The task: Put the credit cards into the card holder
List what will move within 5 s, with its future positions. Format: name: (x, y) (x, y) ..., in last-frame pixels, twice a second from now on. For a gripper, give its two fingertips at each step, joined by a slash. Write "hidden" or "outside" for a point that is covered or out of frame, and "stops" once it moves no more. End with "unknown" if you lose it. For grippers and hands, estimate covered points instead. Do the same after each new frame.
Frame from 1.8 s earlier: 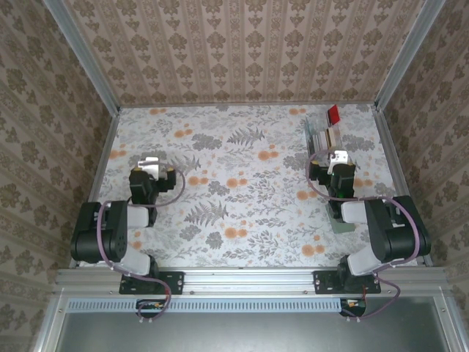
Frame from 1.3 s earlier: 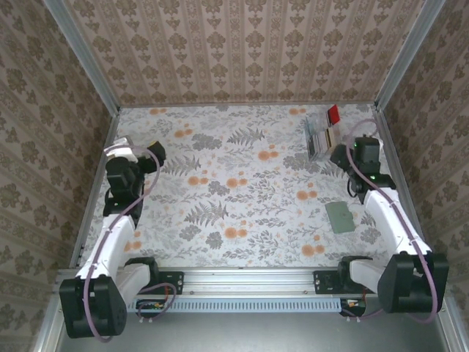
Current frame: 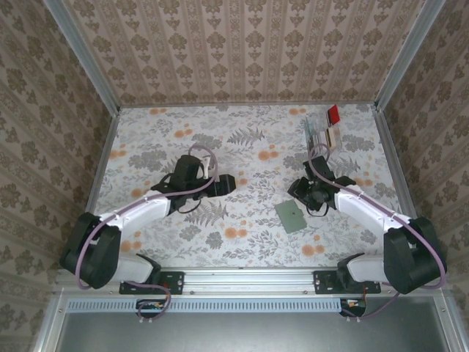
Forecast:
green card holder wallet: (290, 216) (282, 219) (273, 222) (267, 223) (267, 220) (267, 219) (267, 219) (268, 216) (269, 215) (267, 214) (264, 213)
robot's left gripper: (217, 186)/(234, 184) (233, 199)/(249, 196) (242, 206)/(255, 202) (250, 215)/(263, 211) (255, 208)/(268, 203) (251, 212)/(262, 207) (255, 216)/(262, 213) (260, 211)/(261, 210) (261, 209)/(261, 209) (258, 209)/(258, 209) (256, 208)/(256, 208)
robot's right gripper: (293, 193)/(302, 200) (292, 216)/(299, 220) (275, 216)/(282, 220) (276, 224)/(282, 226) (273, 224)/(279, 227) (275, 222)/(280, 224) (275, 222)/(279, 224) (276, 220)/(280, 222) (267, 212)/(276, 214) (268, 213)/(272, 213) (285, 213)/(288, 213)

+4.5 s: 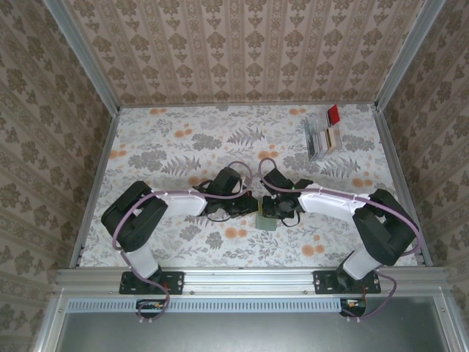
robot's left gripper: (258, 209)/(258, 209) (256, 208)/(256, 208) (255, 209)/(256, 209) (244, 212)/(252, 210) (233, 196)/(246, 194) (230, 189)/(243, 187) stops
robot's right gripper: (268, 213)/(272, 213) (286, 213)/(288, 213) (287, 216)/(293, 217) (286, 202)/(299, 204) (330, 133)/(346, 147) (343, 127)/(352, 133) (339, 132)/(346, 136) (339, 130)/(345, 134) (337, 132)/(342, 135) (336, 136)/(340, 138) (333, 137)/(335, 138)

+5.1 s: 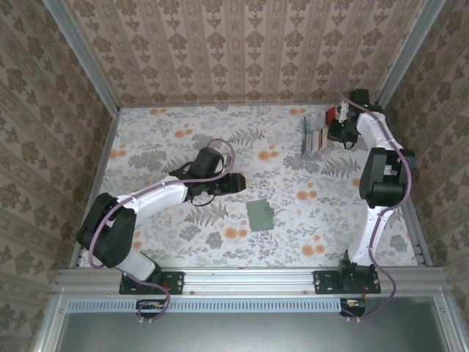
clear stand with cards: (317, 133) (294, 140) (256, 151) stops
black credit card: (304, 144) (285, 153) (254, 170) (251, 173) (249, 175) (249, 175) (249, 175) hidden hidden hidden hidden
robot's left gripper: (231, 188)/(244, 185) (228, 187)/(241, 185) (217, 188)/(230, 185) (214, 188)/(227, 185) (213, 188)/(227, 185) (200, 191)/(214, 185) (197, 191)/(211, 185) stops
robot's right gripper: (330, 138)/(332, 139) (309, 143)/(311, 143) (275, 151)/(276, 151) (269, 155)/(271, 153) (269, 148)/(276, 146) (246, 169)/(252, 165) (246, 175)/(253, 170) (247, 175)/(254, 168) (251, 172)/(255, 167) (252, 170)/(255, 167) (253, 166)/(254, 165)

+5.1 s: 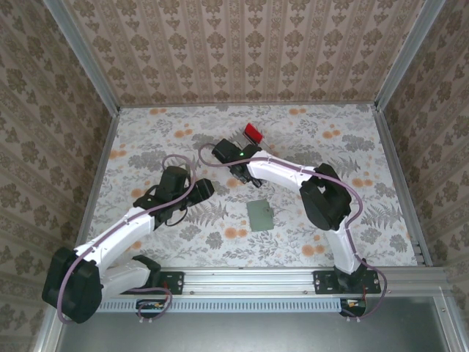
black credit card: hidden hidden (251, 170) (245, 162) (244, 158) (243, 155) (249, 162) (259, 192) (271, 211) (281, 215) (281, 215)
robot's left gripper: (195, 194)/(210, 187) (198, 195)/(213, 189) (211, 185)/(223, 177) (230, 162)/(235, 152) (237, 157)/(238, 154) (239, 152)/(239, 152) (239, 154)/(240, 150) (219, 185)/(232, 176) (223, 200)/(239, 194) (233, 201)/(251, 199) (241, 201)/(264, 203)
robot's right gripper: (253, 166)/(253, 165) (252, 166)/(253, 166) (254, 159)/(255, 159) (251, 159)/(251, 159) (247, 155)/(247, 155) (247, 152)/(251, 157) (248, 153)/(249, 153) (261, 196)/(261, 196) (272, 205)/(272, 205) (285, 211)/(285, 211) (285, 214)/(285, 214)

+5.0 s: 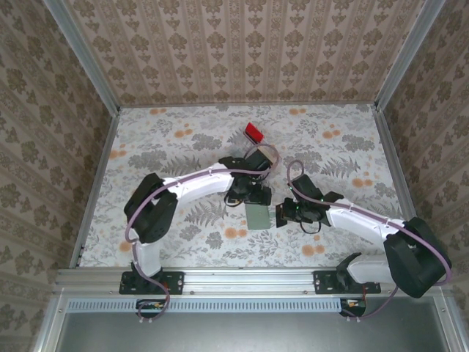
black credit card: (281, 215) (281, 216) (281, 216) (281, 216) (281, 216) (281, 216) (279, 213) (274, 207) stops
robot's left gripper: (241, 201)/(264, 203) (241, 204)/(266, 207) (240, 206)/(264, 209) (239, 206)/(261, 208) (234, 205)/(255, 205) (233, 205)/(253, 205) (240, 204)/(246, 204) (237, 202)/(237, 202) stops
robot's right gripper: (285, 213)/(285, 214) (285, 214)/(285, 214) (285, 215)/(285, 215) (286, 215)/(286, 215) (286, 215)/(286, 215) (286, 215)/(286, 215) (286, 214)/(286, 215) (279, 204)/(279, 204) (272, 207)/(272, 207) stops

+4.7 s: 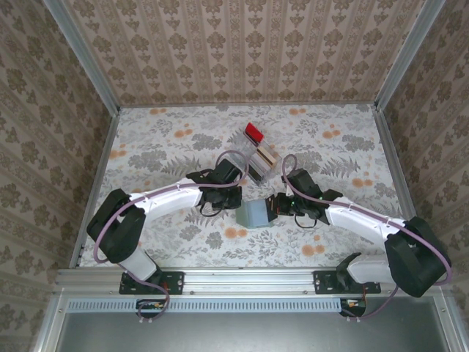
black credit card: (271, 208) (272, 209) (270, 208) (270, 205) (273, 205) (273, 205) (269, 205) (265, 204) (261, 203) (257, 208) (255, 211)
robot's left gripper: (237, 203)/(237, 203) (236, 205)/(236, 205) (236, 205)/(236, 205) (236, 205)/(236, 205) (236, 205)/(236, 205) (236, 205)/(236, 205) (237, 205)/(237, 205) (236, 207)/(236, 207) (236, 207)/(237, 207) (229, 210)/(237, 209) (223, 208)/(236, 206)
robot's right gripper: (274, 206)/(274, 206) (274, 207)/(275, 207) (272, 206)/(272, 206) (271, 203)/(271, 203) (275, 203)/(275, 203) (275, 203)/(275, 203) (271, 206)/(271, 206) (263, 207)/(263, 207) (263, 201)/(263, 201) (258, 209)/(258, 209) (258, 209)/(258, 209)

